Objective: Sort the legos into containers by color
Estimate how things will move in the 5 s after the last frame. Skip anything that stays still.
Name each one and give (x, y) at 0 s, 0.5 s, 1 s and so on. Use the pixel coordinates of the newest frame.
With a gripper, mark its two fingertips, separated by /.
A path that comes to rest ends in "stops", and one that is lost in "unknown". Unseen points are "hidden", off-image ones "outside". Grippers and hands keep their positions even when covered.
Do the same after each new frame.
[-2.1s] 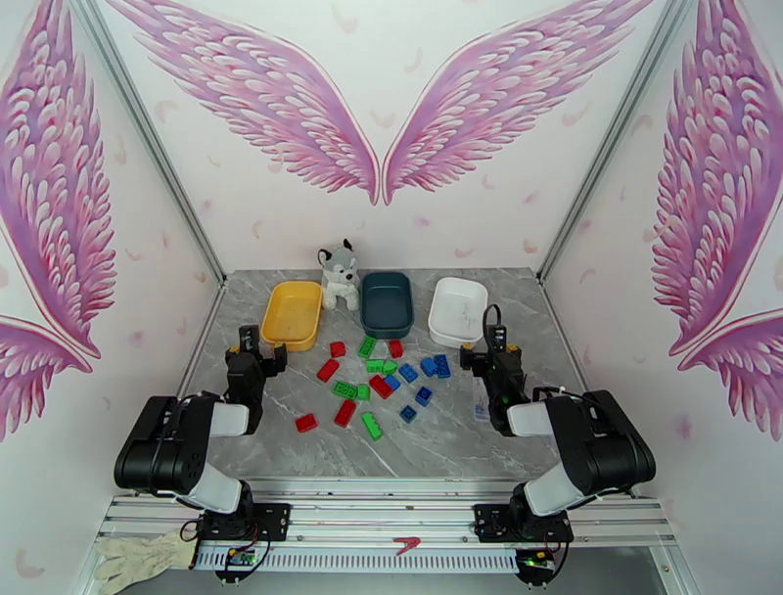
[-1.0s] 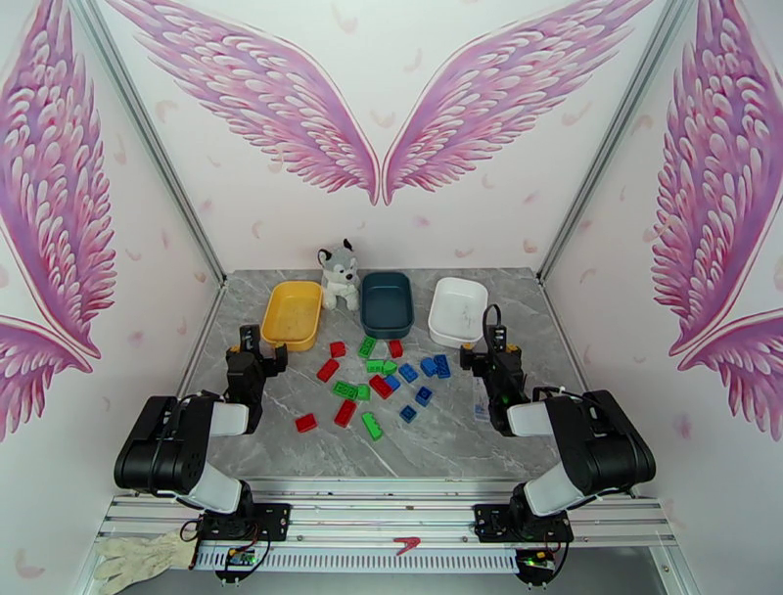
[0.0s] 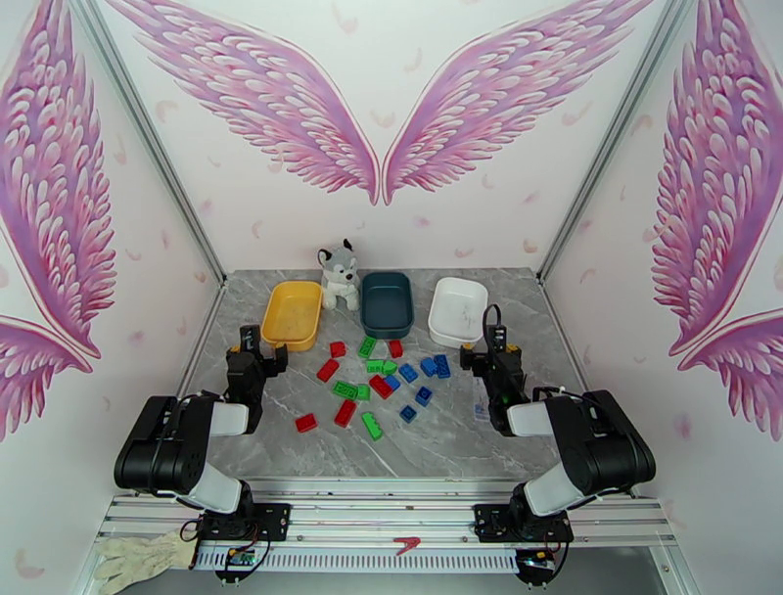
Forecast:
small blue lego brick: (407, 414) (407, 414) (407, 414) (407, 414) (407, 414) hidden hidden hidden hidden hidden (454, 436)
left gripper: (234, 349)/(278, 345) (226, 348)/(273, 343) (211, 337)/(258, 322) (231, 342)/(270, 330) (263, 359)/(299, 354) (271, 368)/(308, 363) (272, 370)/(308, 366) (272, 370)/(307, 366) (273, 370)/(309, 366) (278, 370)/(314, 367) (285, 371)/(321, 368)
right gripper: (466, 346)/(511, 348) (470, 344)/(515, 346) (481, 332)/(526, 338) (463, 339)/(502, 340) (406, 391)/(429, 369) (373, 421)/(380, 386) (370, 429)/(372, 396) (376, 425)/(379, 391) (378, 422)/(384, 390) (379, 422)/(386, 398) (383, 422)/(388, 410)

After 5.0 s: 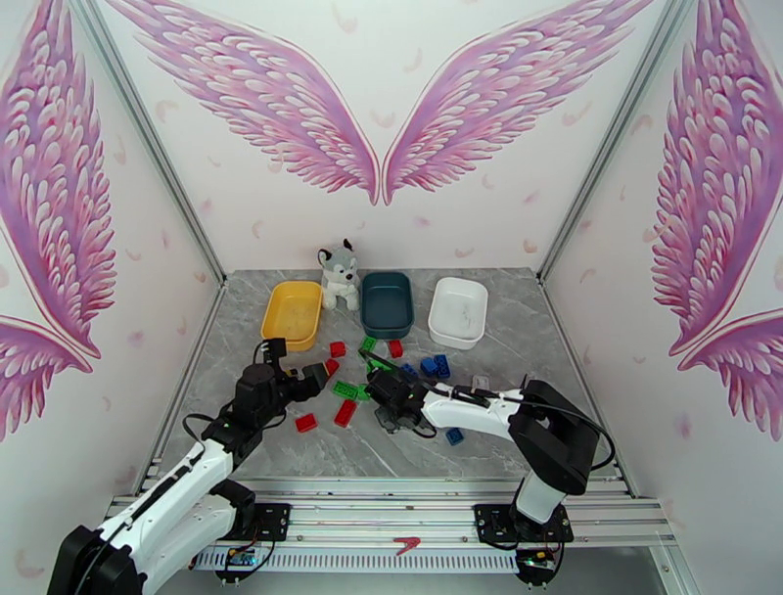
left gripper: (285, 371)/(321, 368) (318, 372)/(353, 377) (344, 370)/(380, 386) (334, 367)/(371, 380) (331, 368)/(368, 382) (324, 369)/(360, 380) (307, 370)/(344, 372) (301, 376)/(338, 377) (275, 375)/(312, 368) (256, 375)/(292, 364) (264, 378)/(301, 369)
right gripper: (383, 422)/(388, 410) (410, 375)/(418, 366) (440, 320)/(455, 314) (433, 325)/(464, 318) (415, 371)/(448, 356) (393, 384)/(423, 368) (376, 390)/(402, 369) (363, 391)/(386, 367) (341, 398)/(358, 371) (326, 392)/(346, 367) (333, 399)/(349, 377)

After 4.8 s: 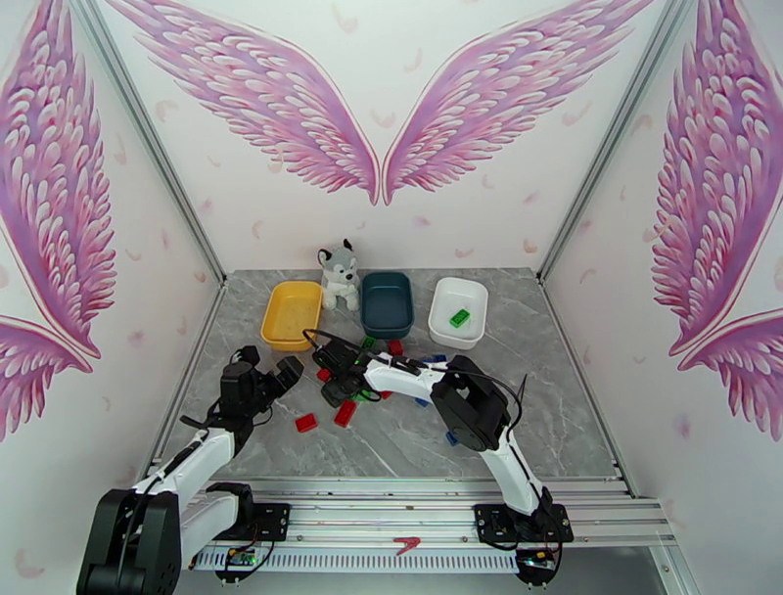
left gripper: (259, 377)/(296, 366) (271, 380)/(307, 372) (272, 378)/(309, 370) (293, 375)/(331, 378) (310, 373)/(347, 383) (315, 370)/(352, 380) (320, 357)/(358, 362) (307, 364)/(345, 363) (304, 366)/(341, 362) stops
right gripper: (332, 399)/(350, 375) (335, 399)/(348, 382) (340, 395)/(349, 383) (391, 341)/(402, 333) (427, 318)/(441, 311) (431, 323)/(459, 312) (400, 348)/(428, 331) (379, 394)/(403, 372) (370, 398)/(393, 376) (361, 402)/(383, 380) (364, 404)/(376, 392)

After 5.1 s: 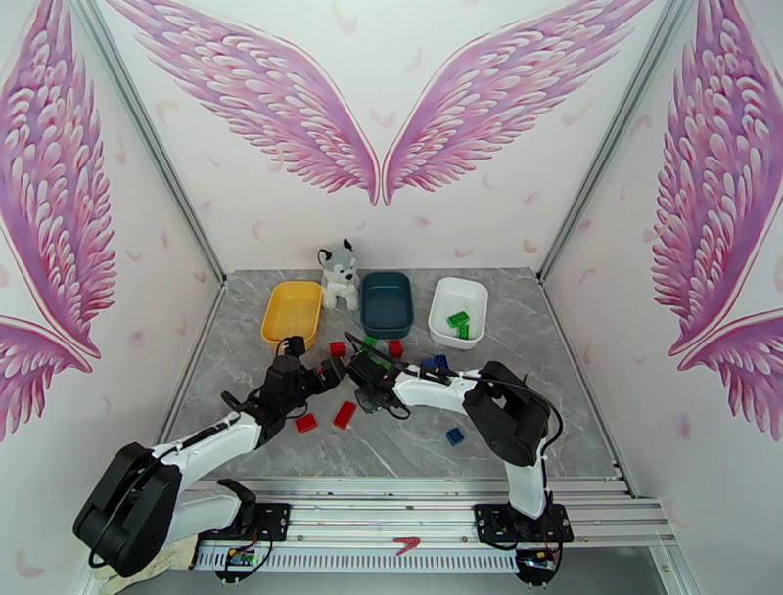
left gripper: (302, 372)/(339, 367) (295, 371)/(330, 364) (324, 370)/(361, 375) (341, 370)/(376, 382) (319, 367)/(356, 371) (302, 368)/(339, 365) (300, 368)/(337, 364) (300, 368)/(338, 365) (305, 368)/(342, 366) (317, 365)/(354, 369) (329, 363)/(366, 372)
right gripper: (365, 404)/(374, 394) (373, 392)/(383, 382) (414, 342)/(427, 335) (443, 321)/(464, 315) (400, 337)/(427, 325) (363, 348)/(391, 334) (352, 351)/(379, 340) (355, 353)/(376, 344) (368, 349)/(381, 343) (392, 339)/(405, 334) (416, 330)/(428, 325)

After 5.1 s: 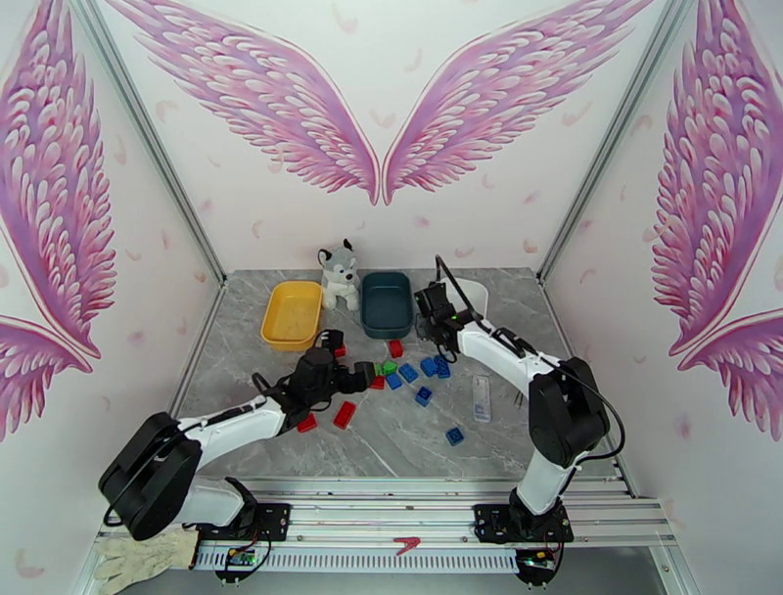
left gripper: (332, 362)/(368, 372) (358, 361)/(390, 380) (350, 360)/(382, 376) (330, 361)/(363, 369) (308, 362)/(343, 360) stops
right gripper: (421, 328)/(433, 323) (438, 318)/(459, 313) (419, 343)/(448, 334) (389, 363)/(419, 350) (362, 368)/(390, 353) (354, 368)/(382, 354) (356, 368)/(382, 356) (357, 369)/(381, 358) (355, 370)/(379, 360) (357, 370)/(374, 362) (366, 366)/(383, 359)

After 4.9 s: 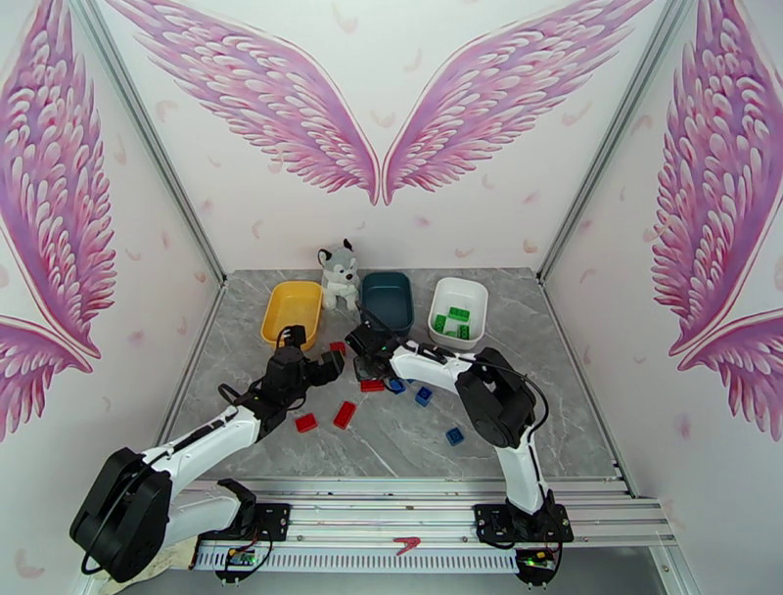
left gripper: (302, 364)/(338, 359) (314, 364)/(351, 367) (349, 368)/(383, 386) (341, 364)/(375, 379) (328, 360)/(363, 371) (306, 361)/(342, 361) (308, 361)/(343, 361) (319, 362)/(354, 366) (337, 363)/(371, 375) (350, 366)/(383, 383) (363, 370)/(393, 391)
right gripper: (360, 370)/(377, 362) (390, 351)/(406, 344) (445, 323)/(461, 317) (422, 338)/(445, 330) (398, 354)/(427, 344) (383, 366)/(408, 357) (385, 367)/(403, 360) (404, 355)/(420, 349) (436, 334)/(451, 329) (443, 327)/(467, 323) (442, 342)/(475, 335)

